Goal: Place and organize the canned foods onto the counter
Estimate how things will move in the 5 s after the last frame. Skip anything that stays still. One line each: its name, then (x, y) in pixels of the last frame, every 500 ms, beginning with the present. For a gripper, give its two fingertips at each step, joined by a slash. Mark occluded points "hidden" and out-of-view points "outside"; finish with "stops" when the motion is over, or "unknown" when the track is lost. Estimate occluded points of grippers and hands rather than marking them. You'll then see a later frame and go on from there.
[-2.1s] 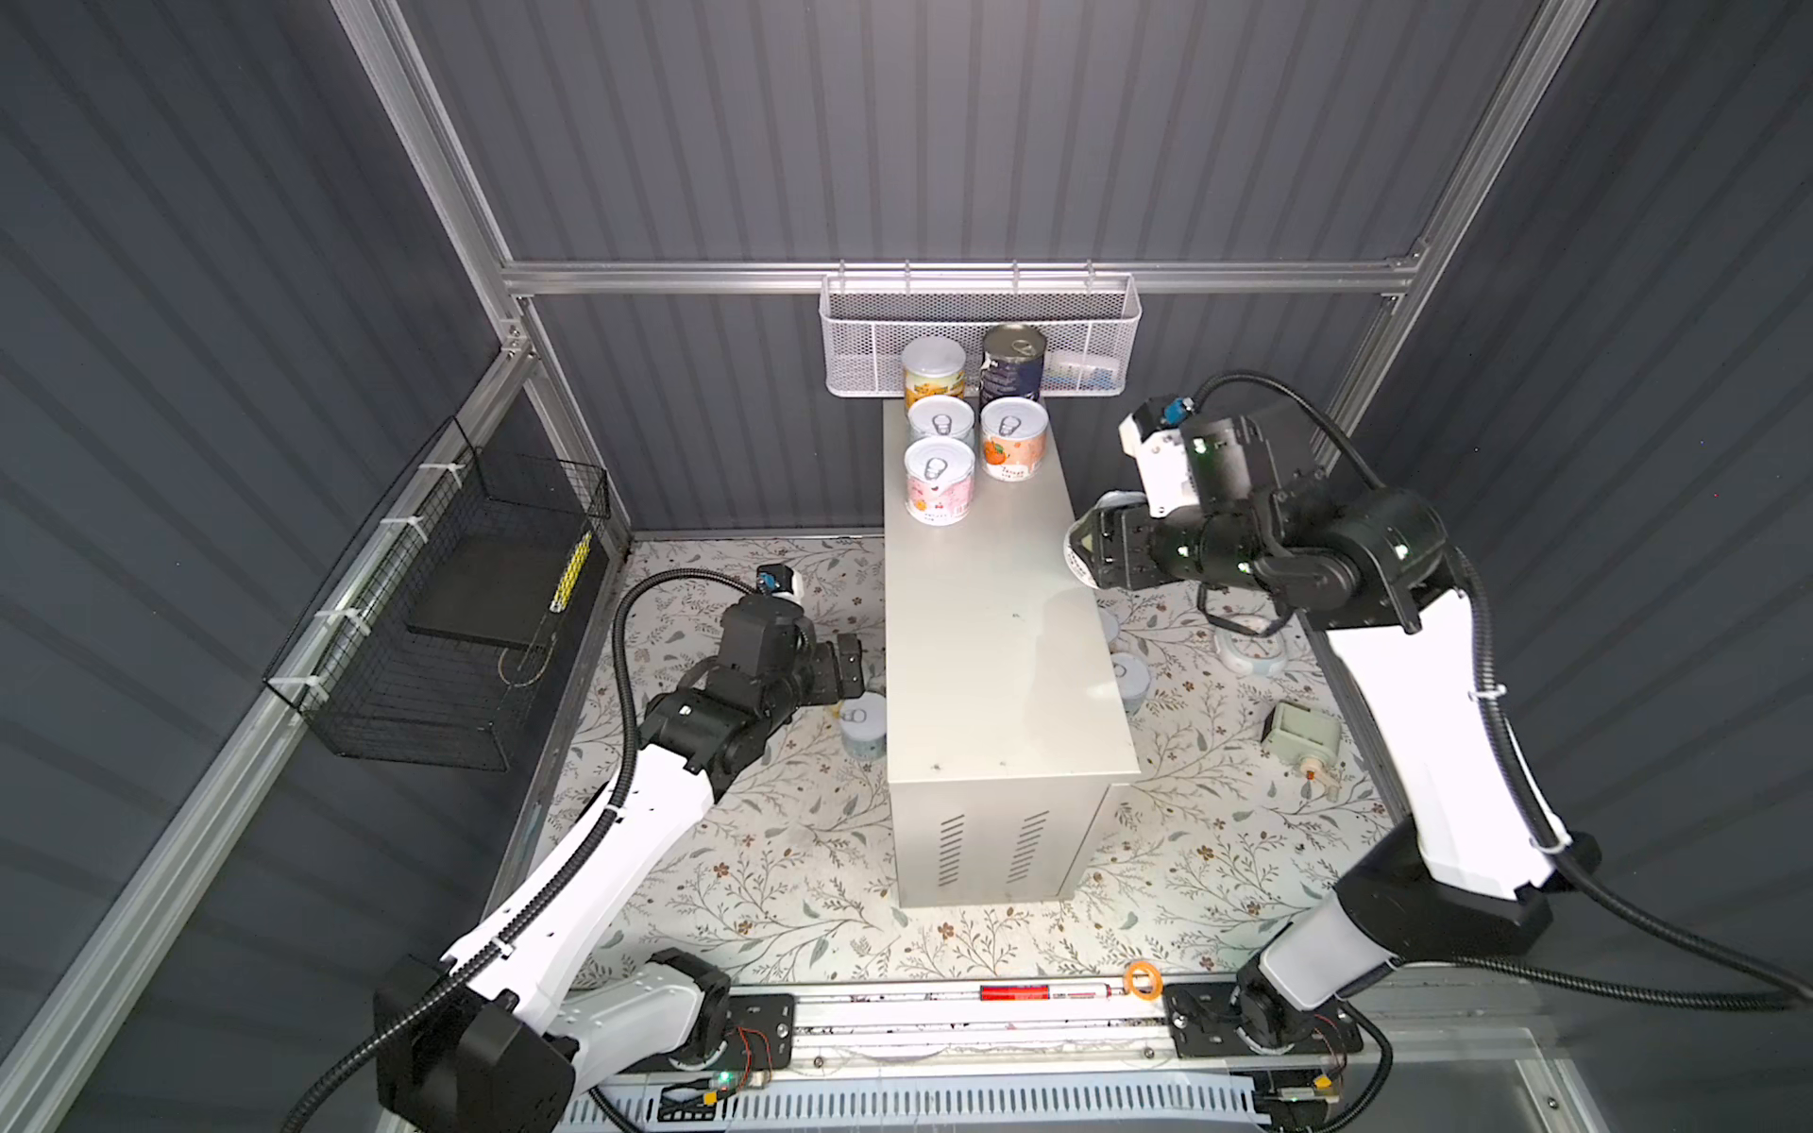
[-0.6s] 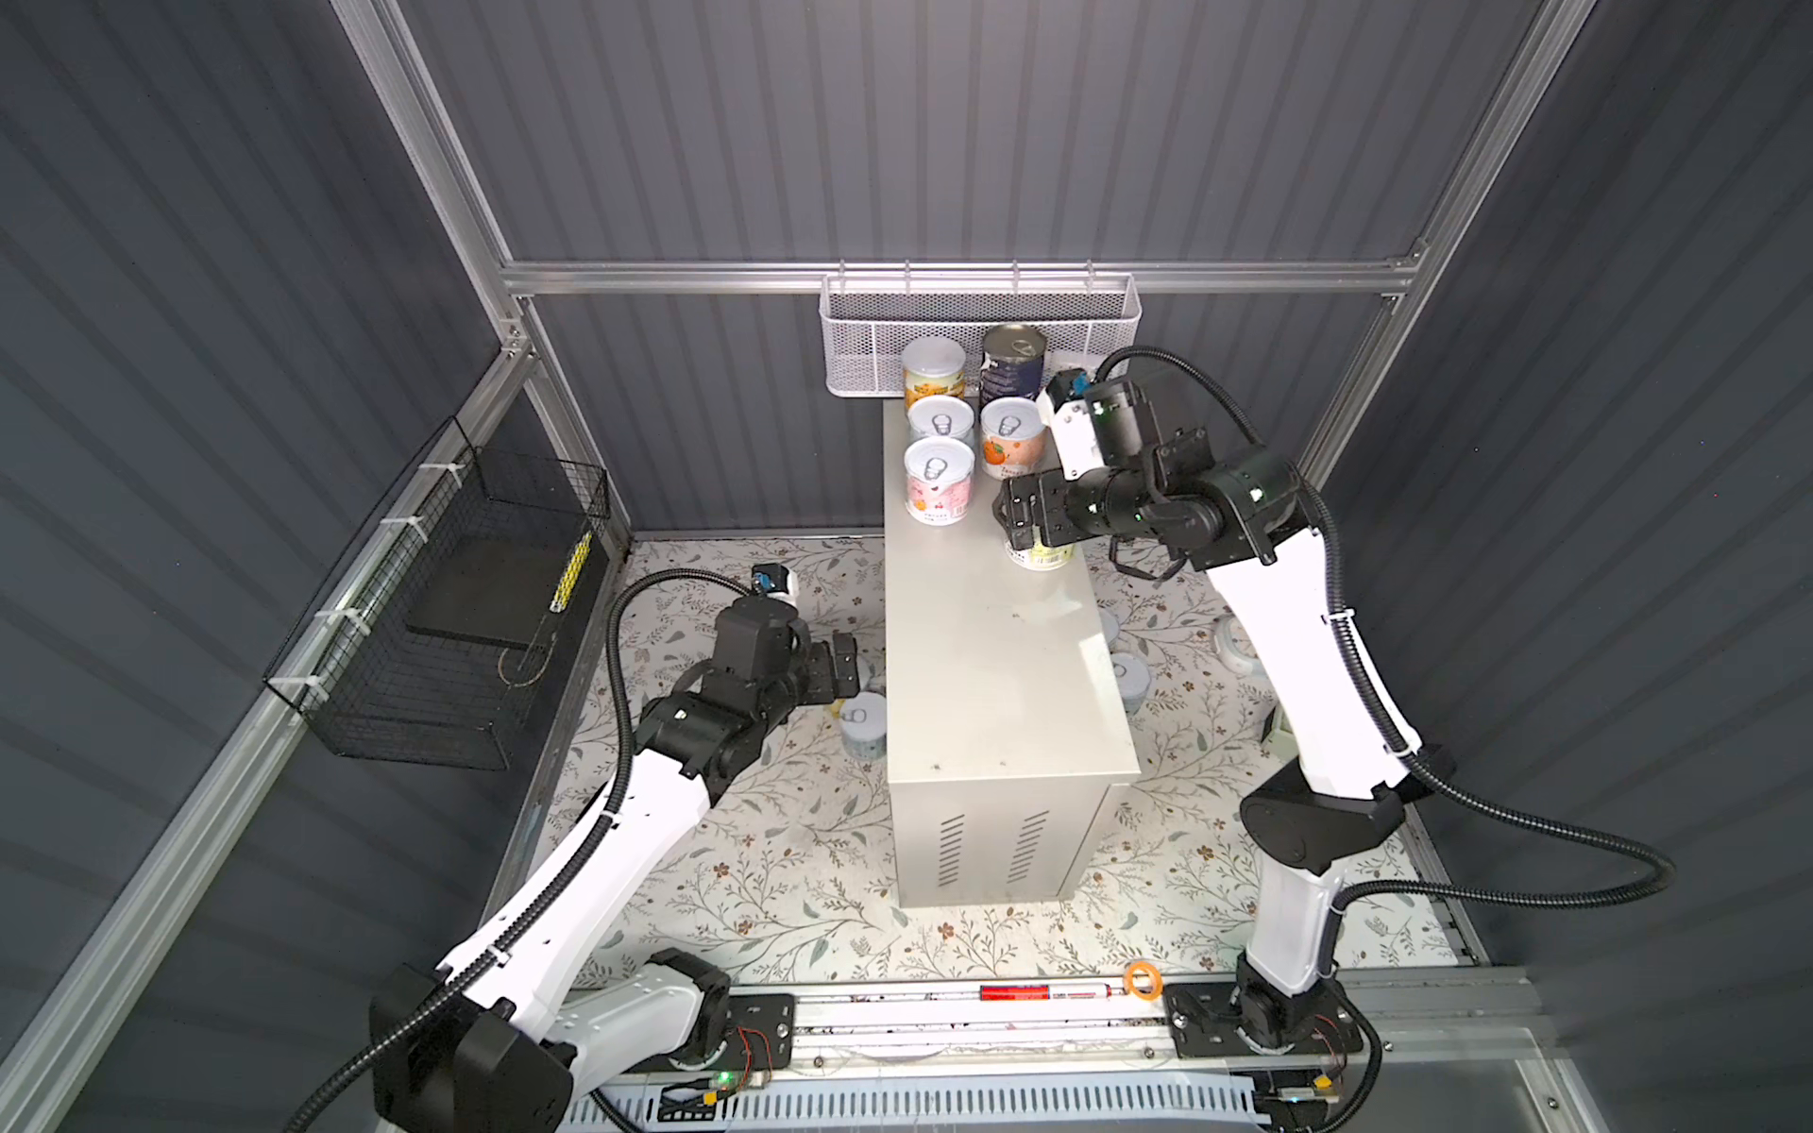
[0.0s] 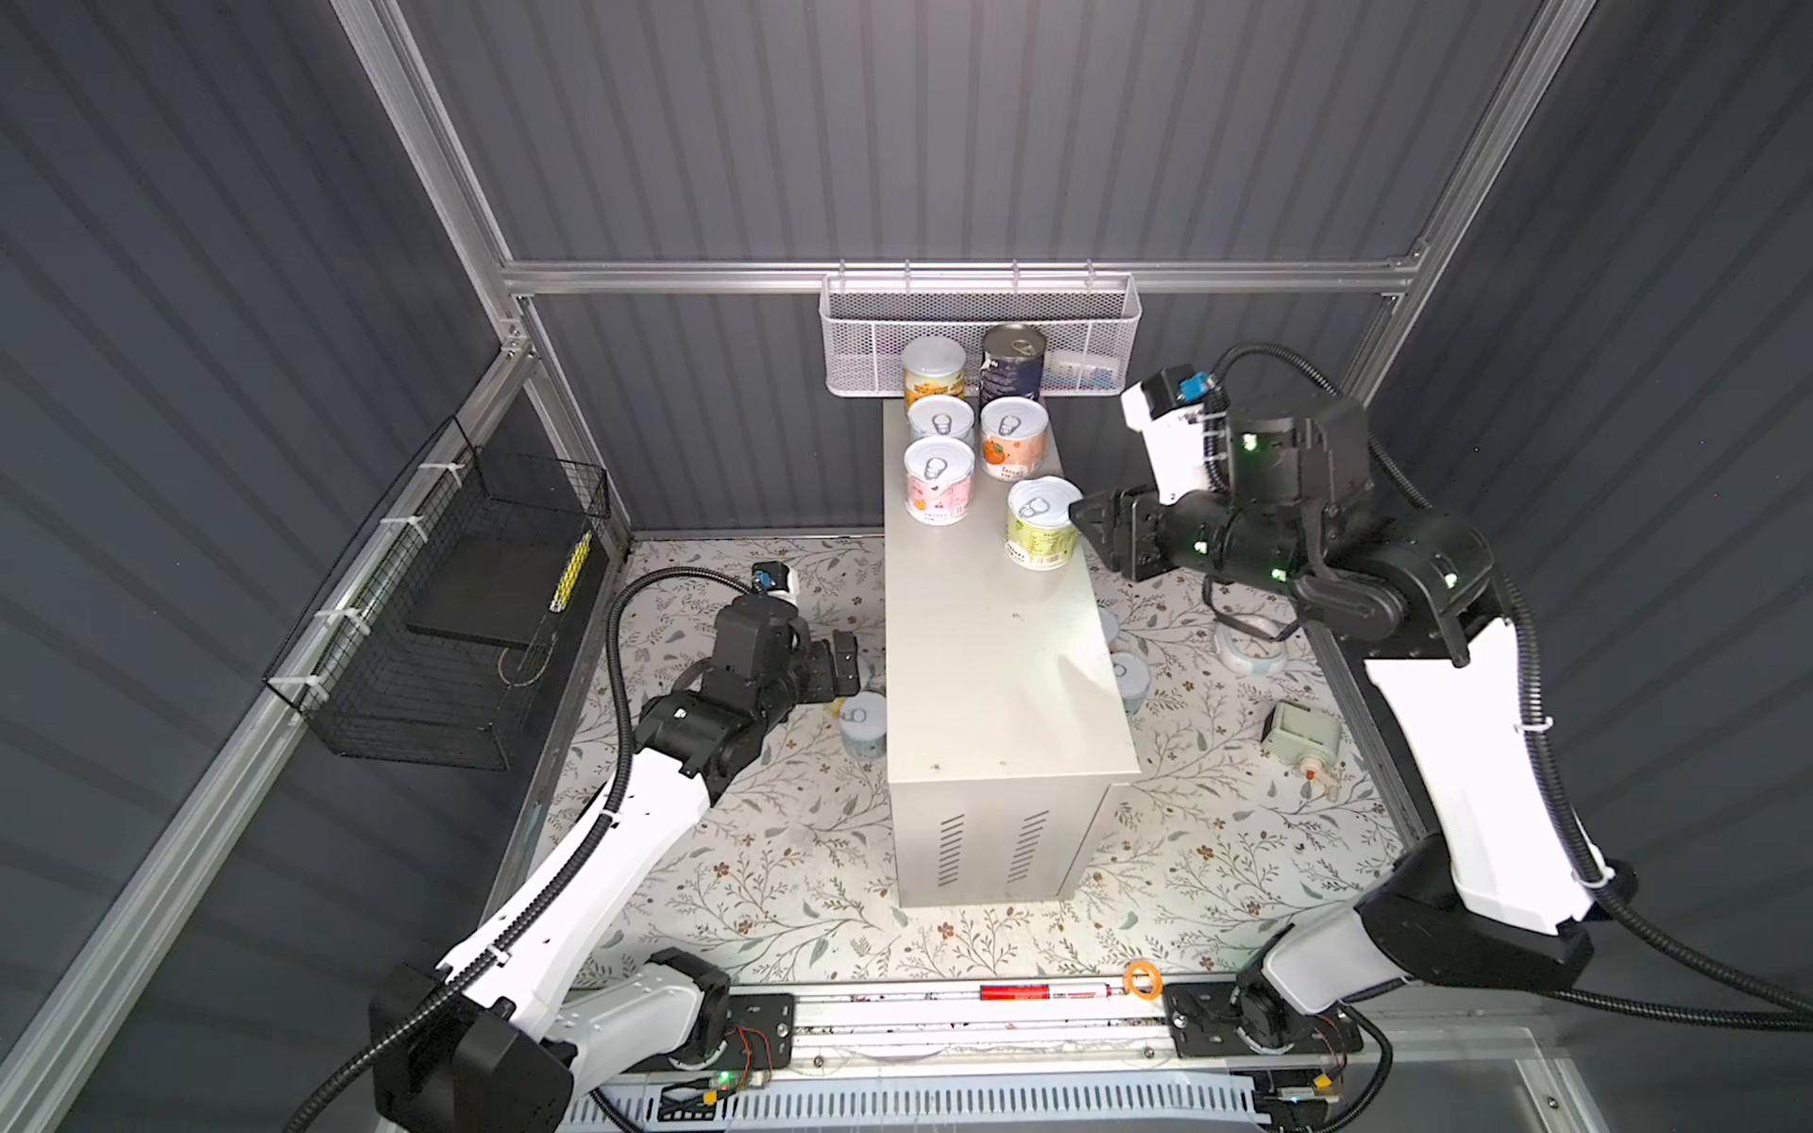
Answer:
green-labelled can: (1042, 521) (1042, 520) (1037, 508) (1027, 490) (1020, 479) stops
left gripper: (856, 651)/(856, 685) (860, 651)/(860, 685) (861, 651)/(861, 685) (861, 651)/(861, 685) (861, 651)/(861, 685) (861, 651)/(861, 685) (855, 675)/(855, 711) (857, 702)/(858, 740) (868, 704)/(871, 743) (866, 705)/(870, 745) (848, 709)/(854, 748)
right gripper: (1071, 510)/(1099, 561) (1036, 564)/(1057, 594) (1027, 540)/(1046, 573) (1019, 521)/(1036, 554) (1012, 510)/(1029, 542) (1021, 519)/(1038, 553) (1073, 573)/(1088, 611) (1102, 617)/(1110, 654) stops

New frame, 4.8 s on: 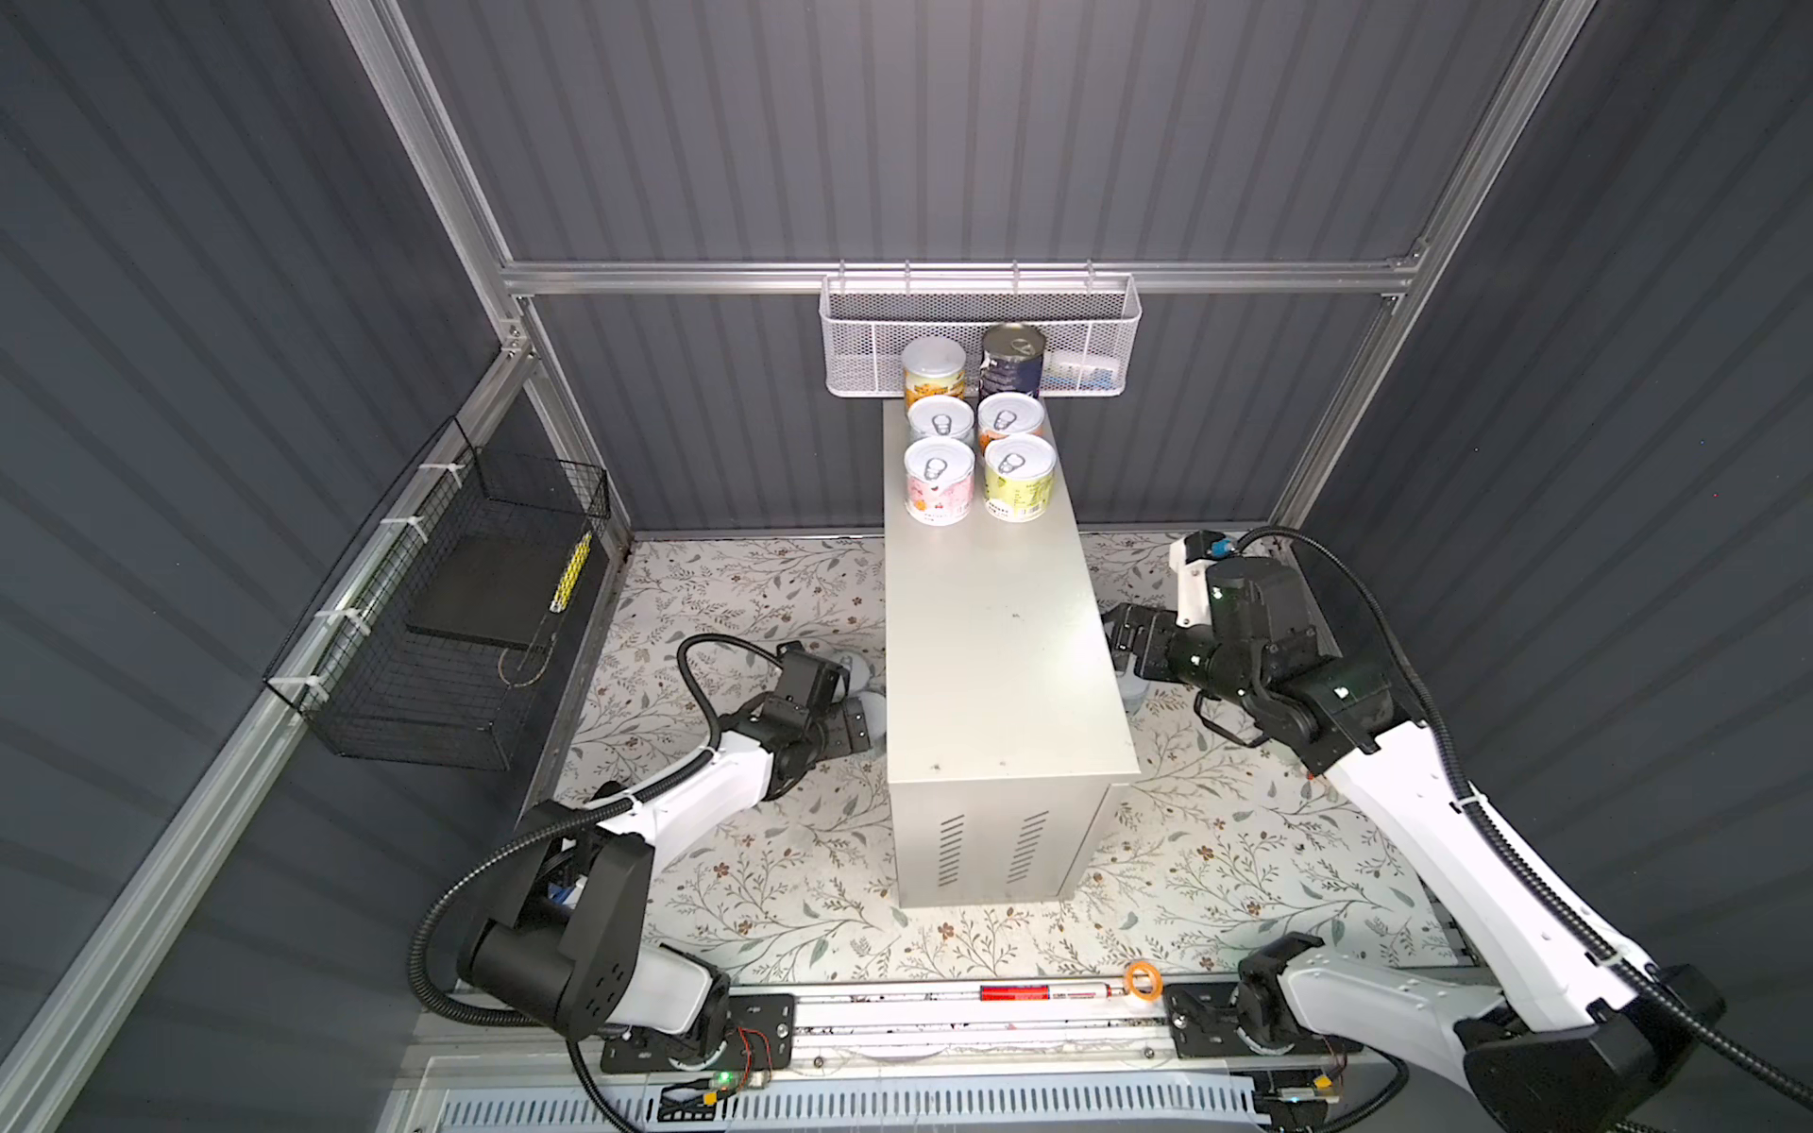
light blue can: (864, 725) (844, 735) (836, 739) (836, 739) hidden hidden hidden hidden (776, 564) (801, 560) (842, 555)
left gripper: (861, 705)/(867, 745) (833, 713)/(838, 751) (845, 708)/(849, 745) (875, 710)/(878, 749) (871, 718)/(876, 758) (865, 722)/(871, 762) (843, 722)/(849, 764) (825, 673)/(828, 717) (818, 588)/(819, 641) (842, 553)/(839, 608) (886, 548)/(877, 603)
right gripper: (1105, 620)/(1113, 657) (1105, 620)/(1113, 657) (1105, 624)/(1113, 661) (1106, 628)/(1114, 668) (1109, 638)/(1115, 678) (1111, 646)/(1117, 686) (1113, 661)/(1120, 701) (1115, 673)/(1126, 712) stops

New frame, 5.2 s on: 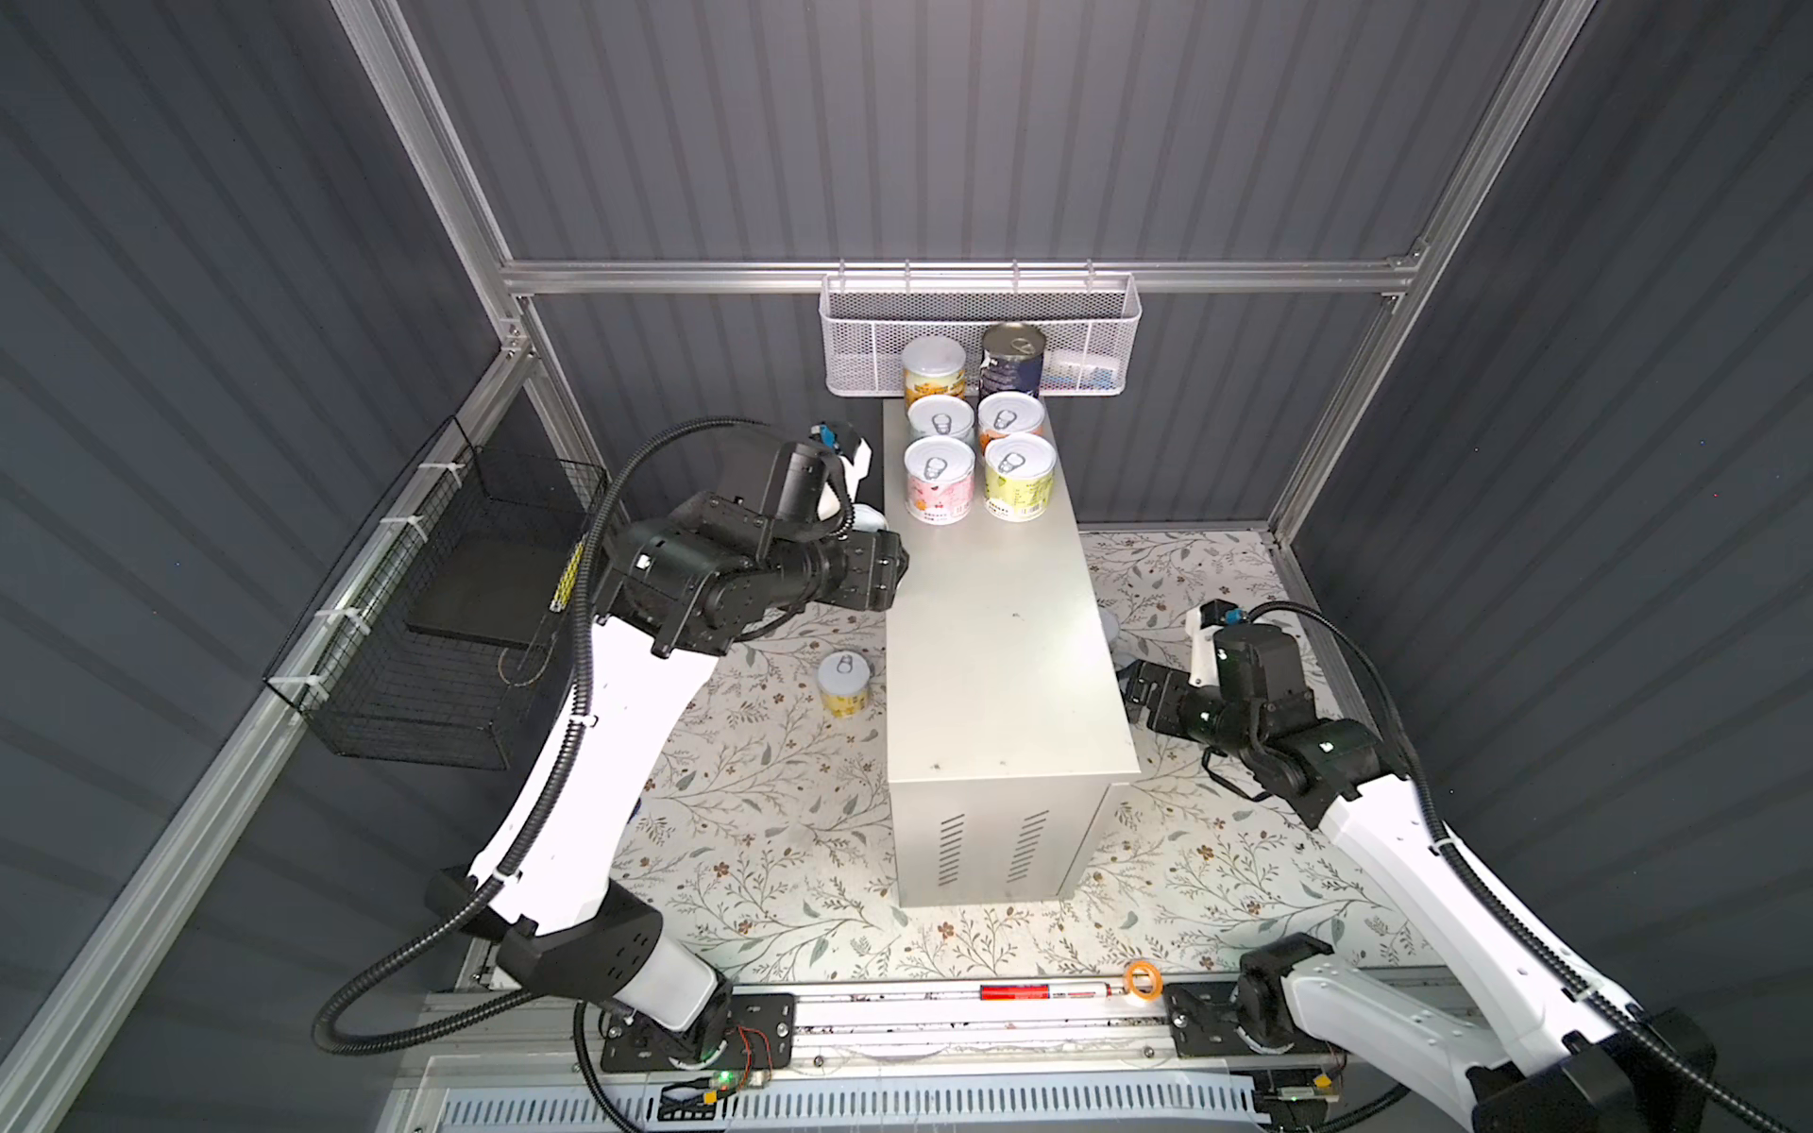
light blue can: (858, 552) (918, 544) (929, 535) stops
left gripper: (904, 547)/(892, 600) (960, 538)/(949, 589) (969, 524)/(957, 578) (972, 521)/(960, 575) (976, 517)/(964, 574) (979, 510)/(967, 570) (977, 501)/(962, 564) (974, 493)/(957, 558) (887, 530)/(881, 589) (872, 545)/(869, 593) (895, 538)/(890, 583)

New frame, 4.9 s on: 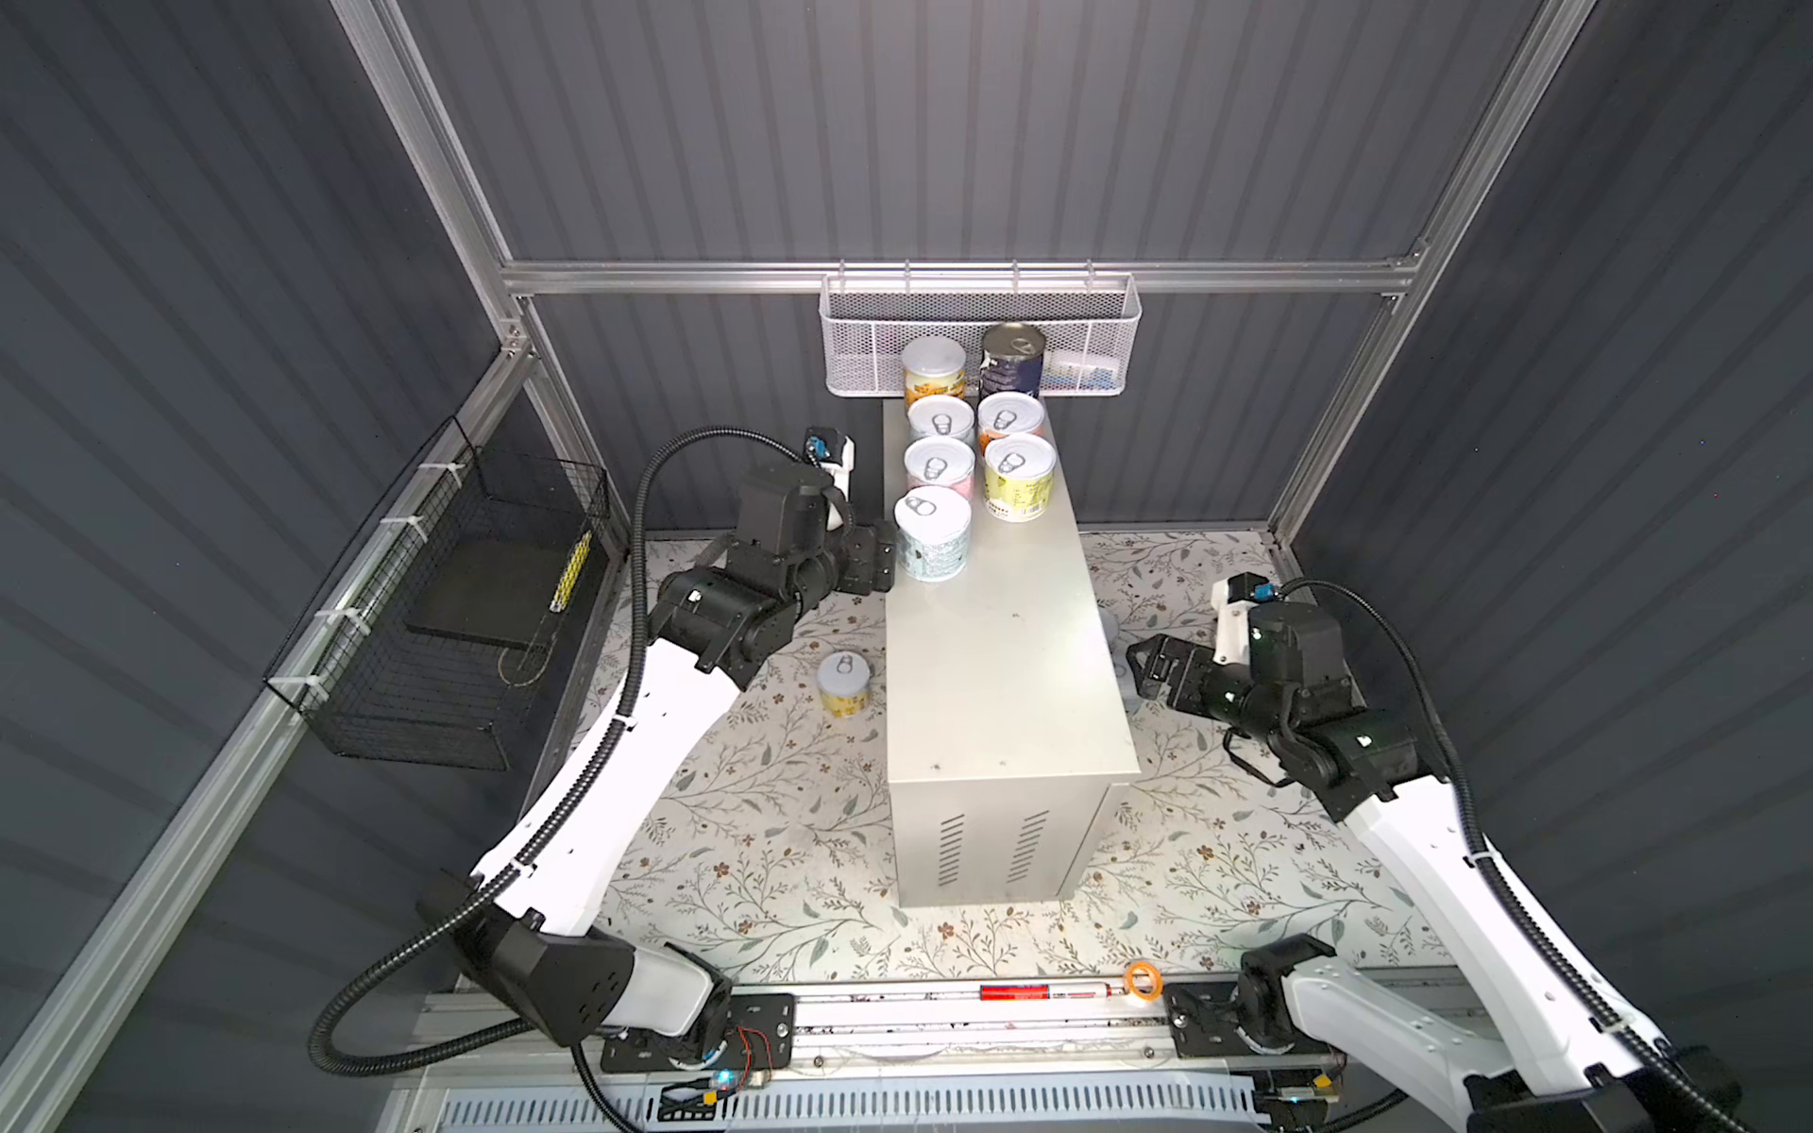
light blue can: (1125, 683) (1125, 683) (1125, 683) (1125, 683) (1125, 683) hidden hidden hidden (1153, 694) (1184, 646) (1139, 561)
left gripper: (895, 538)/(889, 583) (895, 538)/(892, 583) (893, 540)/(890, 588) (867, 567)/(865, 612) (841, 657)/(844, 697) stops
right gripper: (1128, 651)/(1142, 694) (1128, 651)/(1142, 694) (1126, 651)/(1139, 693) (1118, 653)/(1128, 693) (1110, 663)/(1119, 705) (1108, 663)/(1116, 705) (1105, 663)/(1113, 705) (1111, 666)/(1117, 708) (1129, 678)/(1128, 718) (1156, 632)/(1164, 677) (1106, 554)/(1124, 605)

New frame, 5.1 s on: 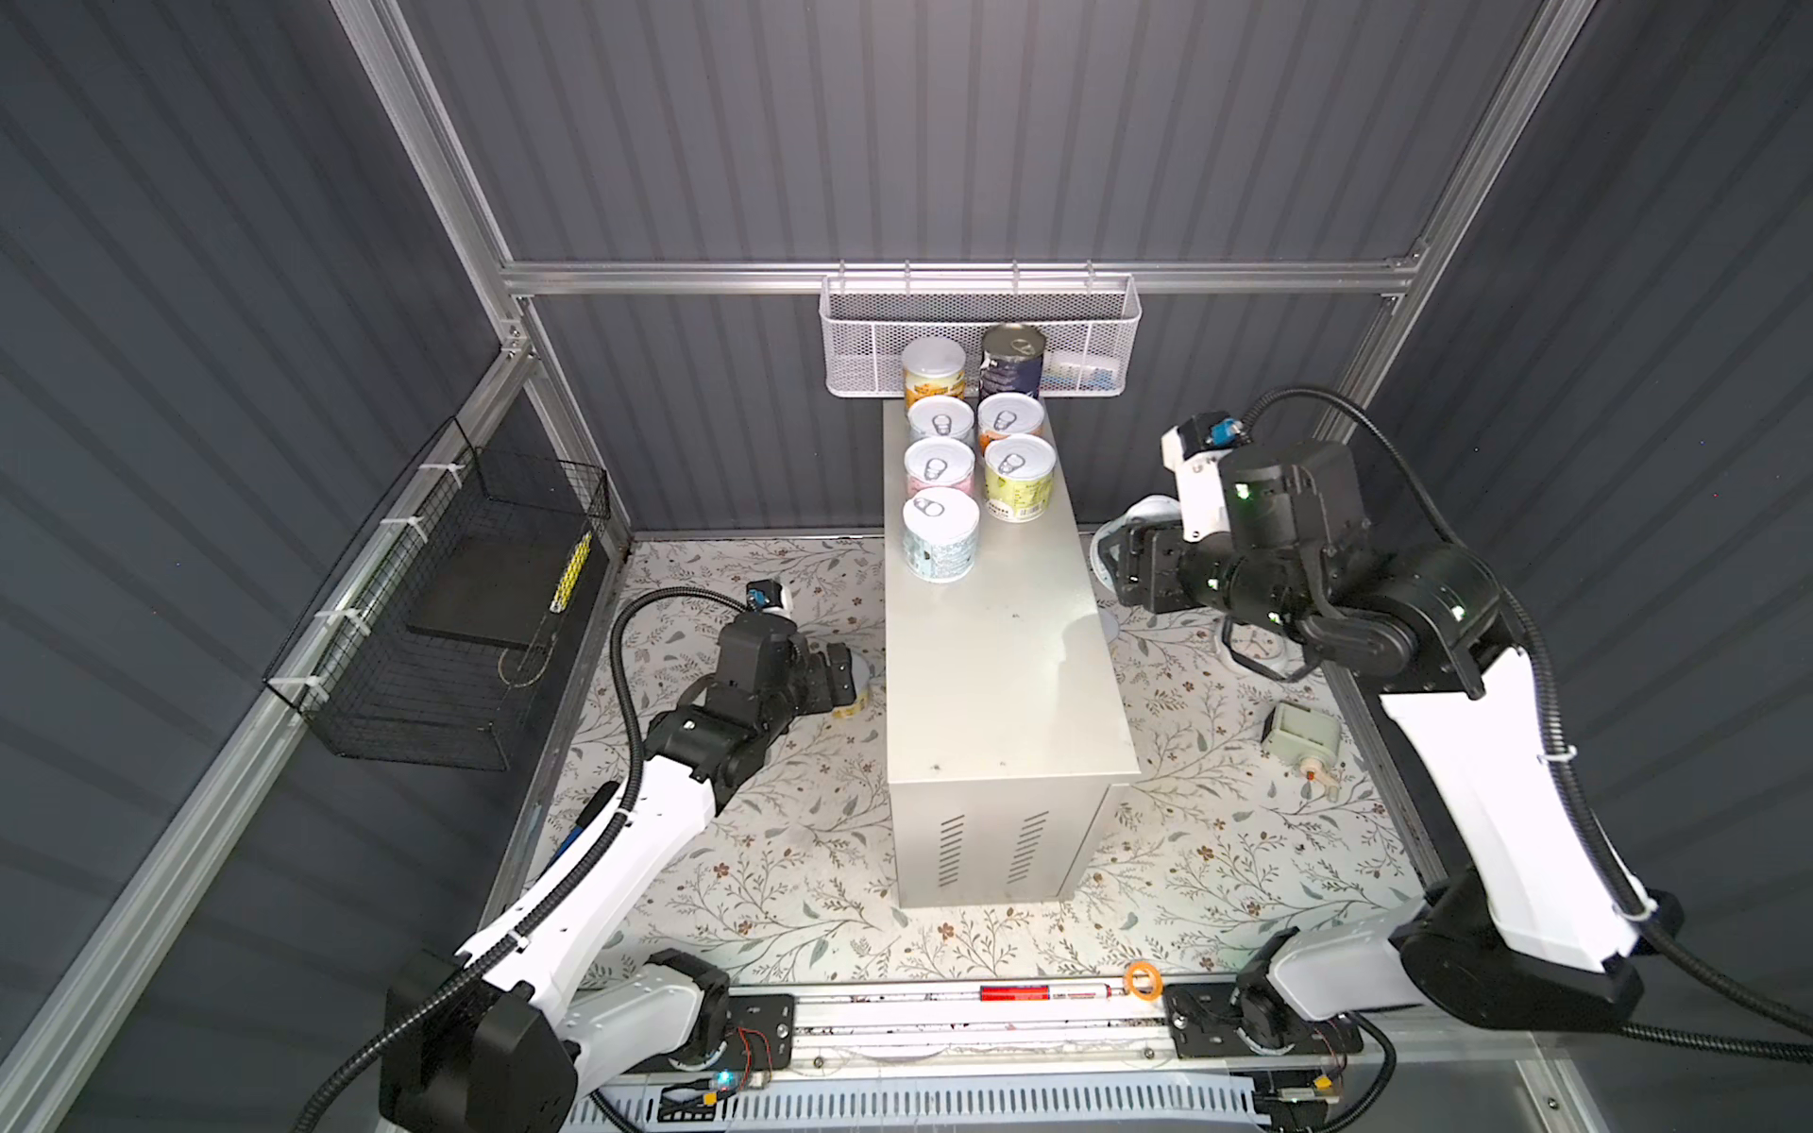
light blue can: (1133, 550) (1075, 541) (1047, 541) (1037, 538) stops
right gripper: (1099, 544)/(1119, 595) (1041, 533)/(1061, 583) (1013, 534)/(1030, 582) (1005, 526)/(1022, 575) (1018, 523)/(1041, 575) (1031, 520)/(1059, 575) (1074, 541)/(1103, 595) (1058, 552)/(1081, 600) (1046, 550)/(1071, 595) (1047, 560)/(1075, 605) (1108, 574)/(1128, 621)

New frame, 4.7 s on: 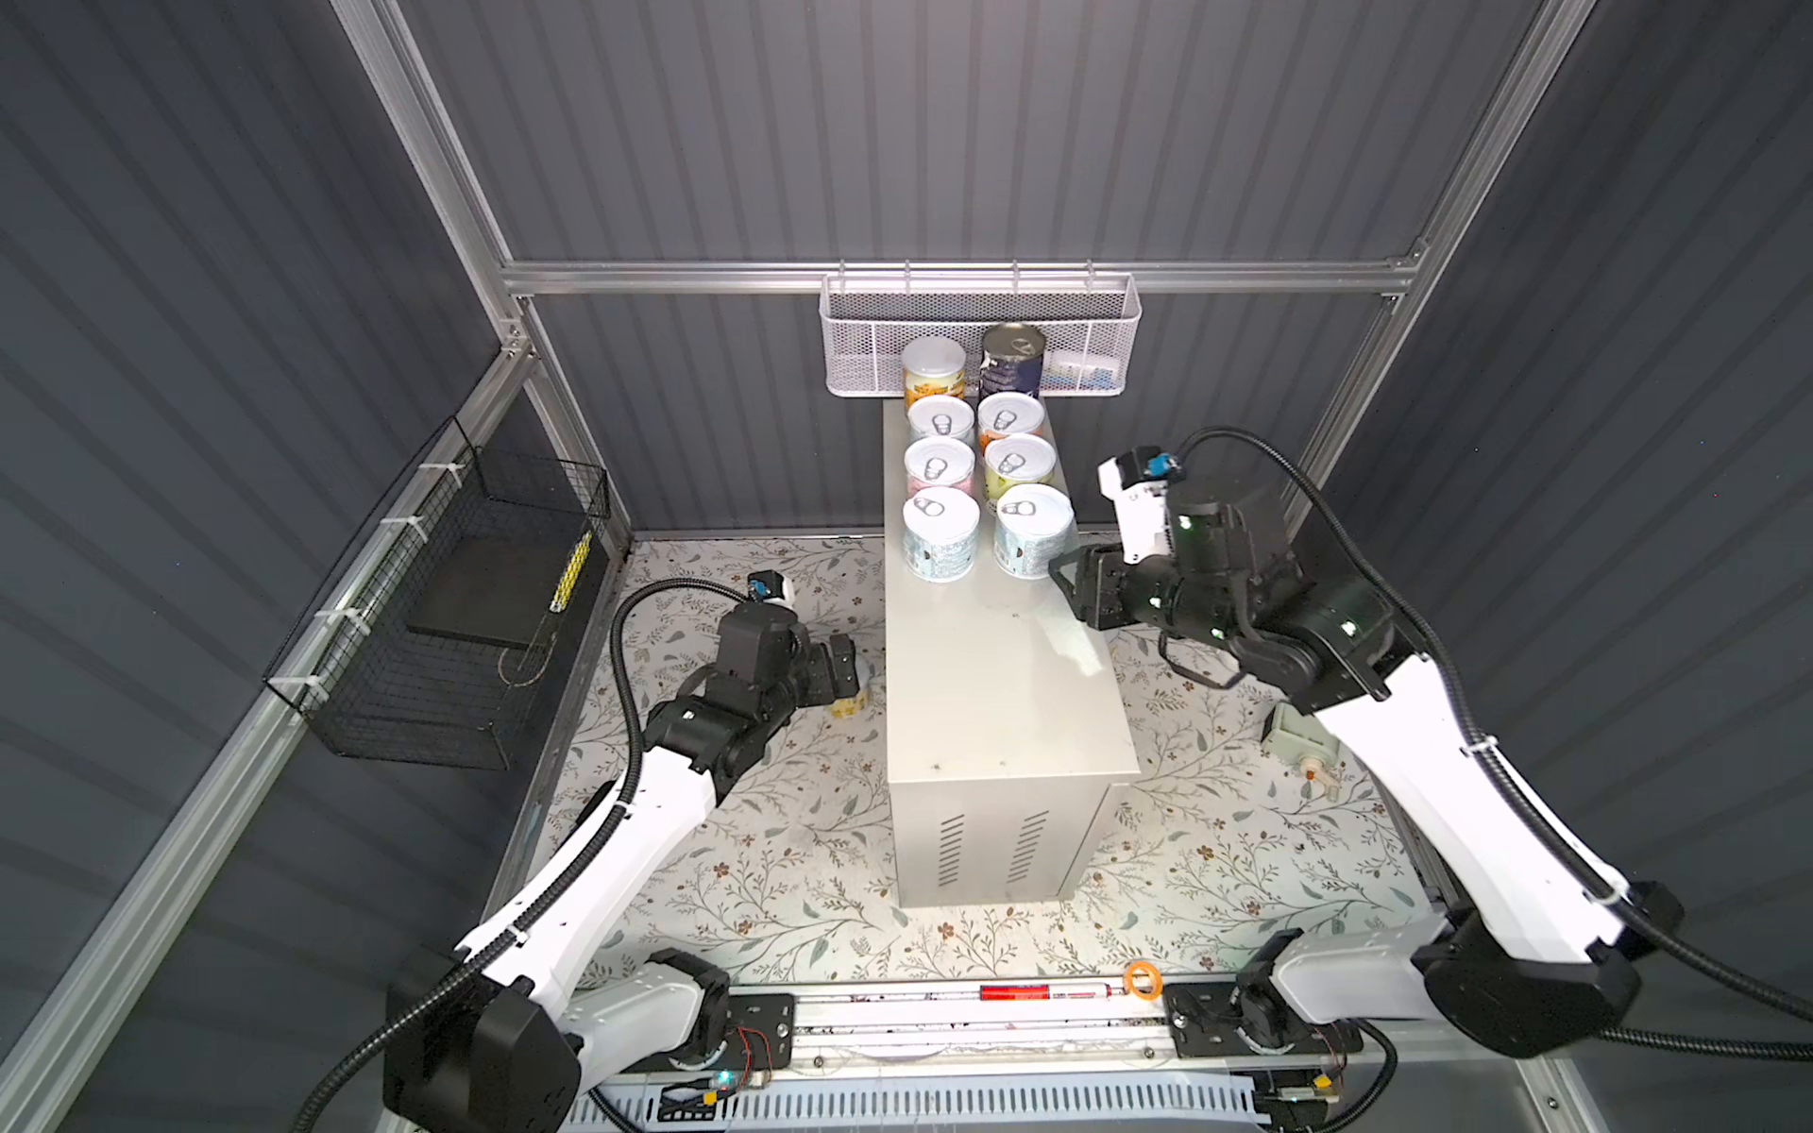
yellow-labelled can: (844, 683) (844, 683) (844, 683) (844, 683) (844, 683) (844, 683) hidden hidden hidden (773, 582) (844, 602)
left gripper: (853, 651)/(856, 688) (853, 654)/(858, 691) (858, 654)/(864, 692) (865, 654)/(871, 693) (872, 654)/(877, 694) (873, 659)/(878, 696) (873, 667)/(876, 702) (856, 667)/(858, 704) (829, 638)/(831, 681) (817, 570)/(811, 624) (892, 602)/(871, 660)
right gripper: (1048, 564)/(1077, 609) (1138, 579)/(1154, 626) (1140, 582)/(1156, 630) (1129, 584)/(1147, 631) (1118, 586)/(1137, 632) (1111, 589)/(1131, 634) (1103, 594)/(1120, 637) (1102, 609)/(1117, 651) (1106, 623)/(1120, 664) (1120, 629)/(1132, 668) (1123, 628)/(1140, 668)

